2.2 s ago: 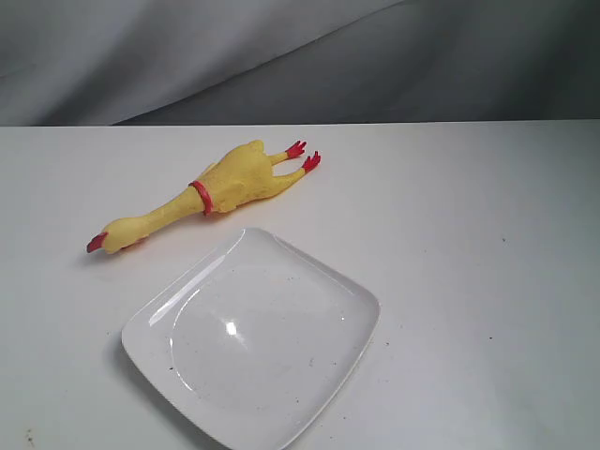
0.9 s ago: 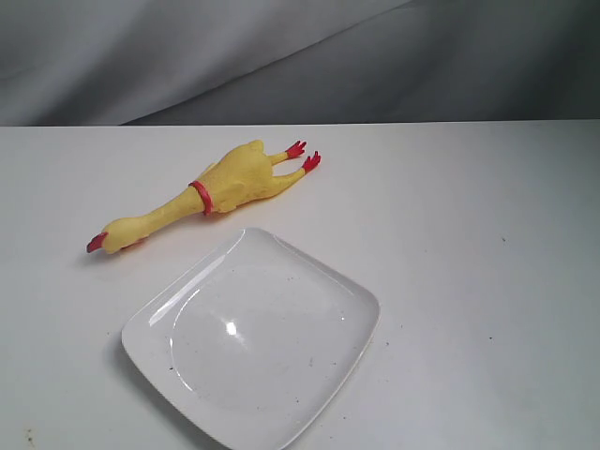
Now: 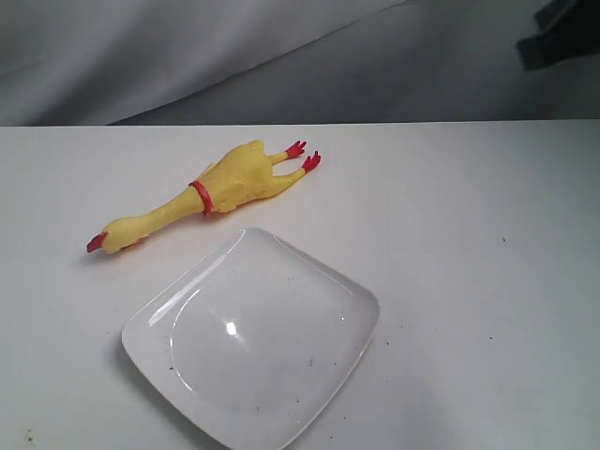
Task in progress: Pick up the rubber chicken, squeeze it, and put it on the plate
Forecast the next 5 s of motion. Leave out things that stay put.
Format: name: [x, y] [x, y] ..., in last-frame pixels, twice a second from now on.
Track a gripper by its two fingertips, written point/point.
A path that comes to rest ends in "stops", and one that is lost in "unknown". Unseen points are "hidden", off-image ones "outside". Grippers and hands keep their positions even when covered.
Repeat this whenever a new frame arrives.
yellow rubber chicken: [214, 192] [214, 192] [214, 192] [214, 192] [214, 192] [213, 191] [213, 190] [213, 188] [213, 188] [211, 183] [200, 161]
right gripper: [536, 19]/[558, 0] [359, 136]/[376, 100] [281, 204]/[293, 164] [195, 237]/[202, 185] [167, 246]/[170, 192] [170, 238]/[171, 197] [169, 225]/[169, 200] [169, 218]/[167, 199] [162, 220]/[161, 202] [161, 207]/[161, 189] [132, 152]/[137, 134]

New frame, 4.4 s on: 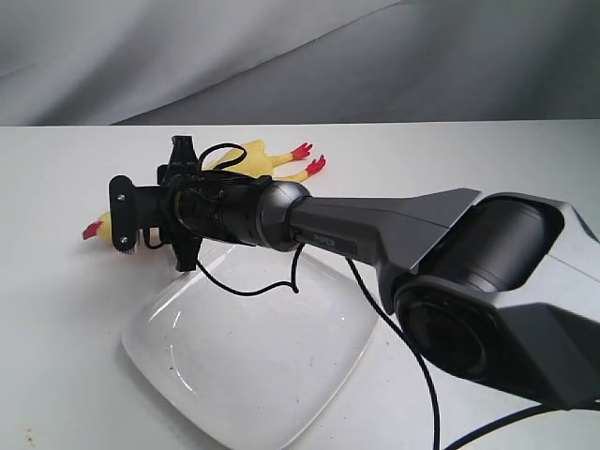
yellow rubber chicken: [213, 188] [202, 166] [191, 144] [202, 130] [299, 147] [331, 192] [327, 200] [325, 202] [324, 203] [322, 202] [317, 195]
left gripper: outside outside outside outside outside outside outside outside outside [41, 325]/[62, 429] [65, 251]/[94, 339]
right gripper: [167, 217]/[166, 200] [138, 163]/[142, 145] [109, 108]/[118, 91] [104, 58]/[120, 42] [193, 29]/[222, 15] [232, 56]/[273, 34] [255, 90]/[297, 59] [259, 96]/[301, 63] [258, 95]/[301, 63] [257, 93]/[300, 60] [254, 83]/[299, 51]

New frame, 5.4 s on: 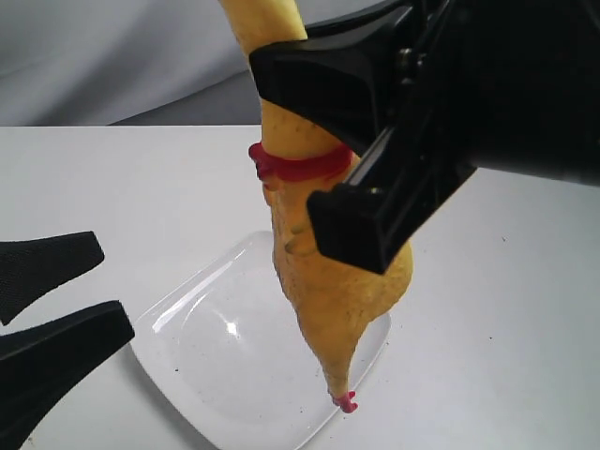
yellow rubber chicken: [319, 188] [319, 188] [319, 188] [328, 186] [331, 179] [325, 168] [320, 157] [319, 170] [319, 189] [313, 197] [301, 194]
left gripper: [98, 247]/[127, 321] [192, 260]/[230, 369] [252, 241]/[308, 347] [290, 228]/[351, 303] [302, 223]/[358, 280] [298, 211]/[348, 262] [293, 199]/[338, 243] [298, 206]/[344, 255] [305, 217]/[354, 275] [302, 216]/[360, 286] [292, 217]/[366, 314]
right gripper: [253, 69]/[300, 39] [253, 69]/[300, 39] [253, 69]/[300, 39] [256, 77]/[303, 46] [259, 81]/[305, 49] [260, 81]/[306, 49] [261, 81]/[307, 49] [262, 94]/[308, 62] [263, 110]/[309, 79] [262, 117]/[308, 86] [259, 103]/[306, 72]

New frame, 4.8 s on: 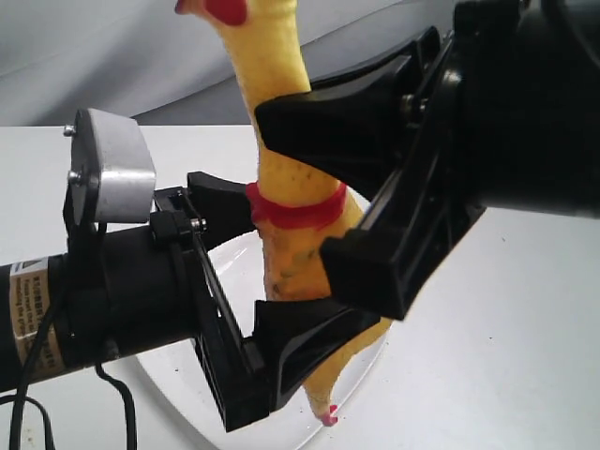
yellow rubber chicken: [302, 208] [300, 173] [292, 169] [284, 164] [285, 164] [275, 183] [274, 184] stops
left gripper: [295, 202]/[377, 311] [286, 239]/[349, 319] [274, 226]/[323, 279] [262, 214]/[298, 240] [264, 216]/[297, 241] [255, 199]/[316, 252] [255, 202]/[313, 253] [255, 206]/[310, 253] [254, 208]/[309, 254] [251, 202]/[316, 259] [255, 210]/[308, 254]
right gripper: [259, 124]/[306, 93] [259, 71]/[307, 40] [244, 67]/[287, 41] [229, 64]/[268, 41] [230, 66]/[269, 43] [227, 81]/[267, 56] stops

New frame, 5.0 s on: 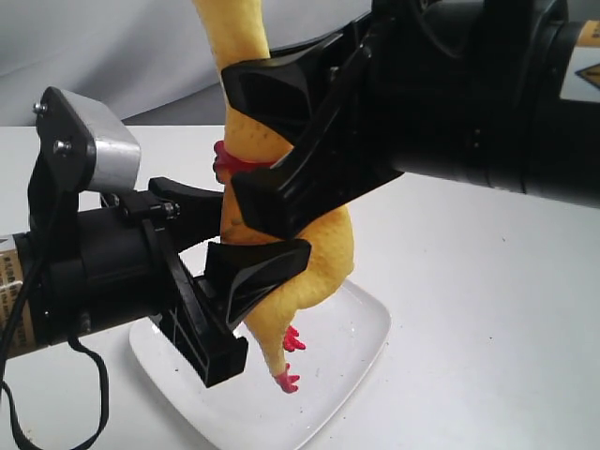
yellow rubber chicken: [271, 187] [270, 188] [285, 221] [300, 255] [291, 298] [298, 316] stops
right gripper: [225, 84]/[265, 60] [224, 87]/[264, 63] [241, 162]/[267, 139] [258, 236]/[270, 216] [234, 303]/[240, 281] [220, 351]/[222, 328] outside outside outside outside outside

